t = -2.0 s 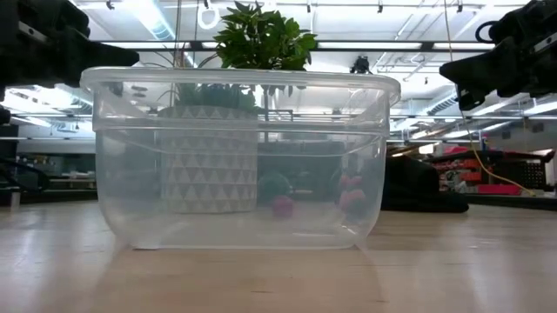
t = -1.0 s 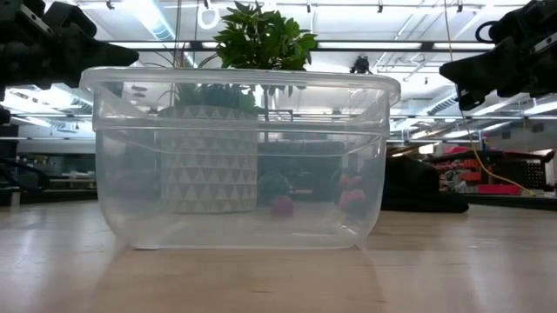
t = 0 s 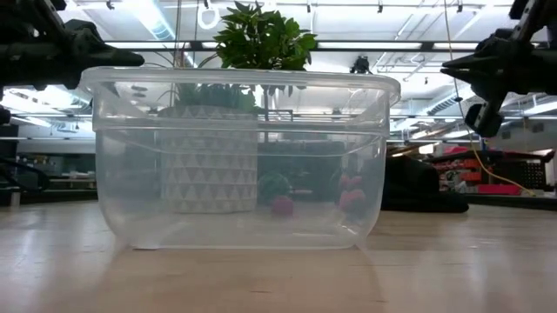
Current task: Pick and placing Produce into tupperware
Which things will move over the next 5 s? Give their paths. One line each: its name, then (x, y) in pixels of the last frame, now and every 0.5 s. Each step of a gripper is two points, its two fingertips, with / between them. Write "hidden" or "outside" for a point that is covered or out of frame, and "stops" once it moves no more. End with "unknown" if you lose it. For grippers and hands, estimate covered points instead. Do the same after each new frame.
robot's left gripper: (142, 62)/(142, 61) (147, 64)/(147, 64) outside outside (169, 26)/(171, 21) (148, 63)/(156, 58) stops
robot's right gripper: (443, 68)/(441, 73) (429, 77)/(428, 79) (422, 12)/(422, 13) outside outside (411, 54)/(412, 55) (389, 126)/(394, 126) (356, 129)/(361, 132) (353, 133)/(358, 135) (352, 154)/(367, 159) (350, 173)/(377, 176)

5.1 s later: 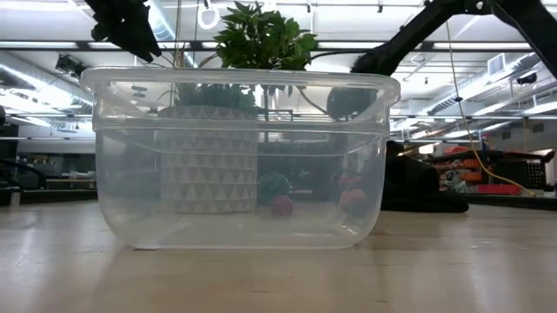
red toy fruit: (351, 186) (351, 186) (351, 186) (351, 186) hidden hidden hidden hidden (390, 77) hidden hidden
robot's right gripper: (350, 176)/(377, 180) (343, 181)/(371, 185) (342, 188)/(371, 192) (348, 199)/(377, 201) (352, 199)/(374, 201) (356, 198)/(376, 199) (363, 173)/(383, 176) (378, 126)/(395, 132) (369, 50)/(385, 71) outside outside

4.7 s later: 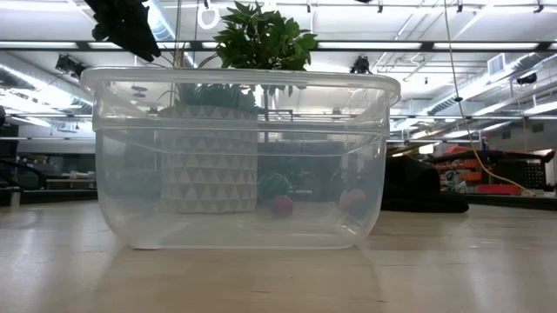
clear plastic tub: (240, 158) (240, 158) (240, 158) (240, 158) (240, 158) (240, 158) (240, 158) (258, 156) (275, 154) stops
red toy fruit: hidden hidden hidden hidden (274, 78) (277, 90) (285, 110) (311, 155) (329, 186) stops
robot's right gripper: outside outside outside/(254, 30) (257, 81)/(260, 115) (286, 111)/(266, 118) (297, 131)/(273, 132) (308, 137)/(280, 138) (322, 141)/(290, 144) (331, 123)/(298, 132) (298, 20)/(283, 48) (392, 98)/(380, 102)

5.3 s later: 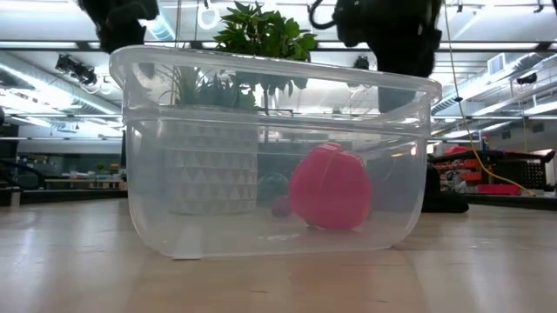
robot's left gripper: (148, 79)/(152, 76) (178, 111)/(181, 106) (181, 124)/(188, 113) (177, 117)/(185, 108) (176, 162)/(182, 158) (185, 168)/(182, 169) (197, 178)/(197, 172) (205, 178)/(206, 167) (203, 191)/(209, 179) (209, 194)/(214, 184) (209, 194)/(213, 189)
robot's right gripper: (383, 113)/(394, 120) (382, 100)/(405, 112) (450, 130)/(464, 128) (479, 116)/(493, 125) (466, 107)/(489, 122) (461, 107)/(485, 122) stops

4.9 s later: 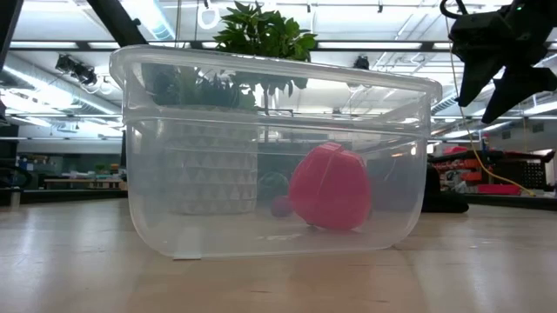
purple striped toy onion: hidden hidden hidden hidden (186, 62) (204, 12) (209, 0) hidden hidden (254, 0) (250, 12)
robot's left gripper: (209, 194)/(214, 188) (209, 194)/(212, 189) (183, 194)/(188, 189) (176, 149)/(183, 140) (194, 67)/(197, 45) (220, 20)/outside outside outside outside (275, 1)/outside (278, 20)/outside
robot's right gripper: (462, 107)/(486, 122) (462, 107)/(486, 122) (462, 107)/(485, 122) (461, 107)/(484, 122) (461, 107)/(482, 121) (463, 107)/(480, 121) (463, 107)/(479, 121) (453, 100)/(471, 117) (443, 103)/(466, 121) (444, 110)/(465, 126) (448, 111)/(466, 126)

